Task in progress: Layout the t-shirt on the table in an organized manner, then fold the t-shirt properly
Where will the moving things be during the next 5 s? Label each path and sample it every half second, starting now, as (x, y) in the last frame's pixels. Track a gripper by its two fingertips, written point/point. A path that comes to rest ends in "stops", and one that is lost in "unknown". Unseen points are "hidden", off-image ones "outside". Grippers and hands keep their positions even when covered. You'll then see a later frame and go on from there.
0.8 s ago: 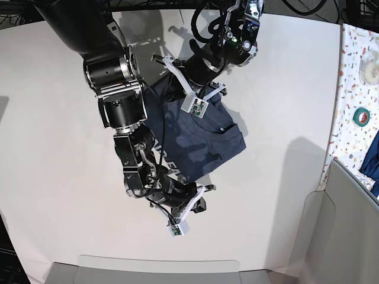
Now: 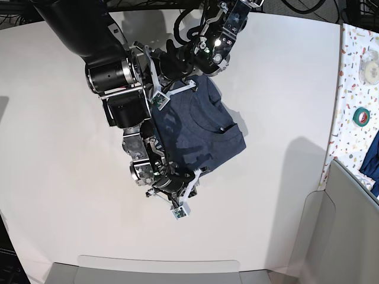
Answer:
navy t-shirt with white lettering: (190, 126) (192, 124) (186, 119) (183, 117) (182, 117) (177, 118) (70, 114) (46, 107) (22, 100) (10, 92) (7, 85)
robot's left gripper: (139, 75)/(139, 75) (189, 82)/(188, 82) (219, 98)/(219, 98) (220, 111)/(220, 111) (281, 147)/(281, 147) (293, 129)/(293, 130) (285, 123)/(284, 124) (268, 118)/(268, 118) (268, 117)/(268, 117) (268, 117)/(268, 117) (254, 119)/(254, 119)
robot's right gripper: (193, 187)/(192, 187) (188, 170)/(188, 170) (141, 144)/(141, 144) (109, 130)/(108, 130) (183, 160)/(182, 160) (185, 110)/(185, 110) (72, 99)/(72, 99) (19, 88)/(19, 88) (18, 88)/(18, 88) (6, 80)/(6, 80) (2, 130)/(2, 130)

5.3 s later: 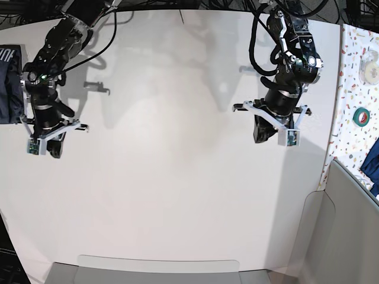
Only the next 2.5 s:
robot's left gripper: (251, 139)/(251, 139) (263, 126)/(262, 126) (284, 65)/(283, 65) (268, 9)/(268, 9) outside (238, 6)/(238, 6)
robot's right gripper: (61, 150)/(61, 150) (70, 149)/(69, 149) (65, 68)/(65, 68) outside outside outside

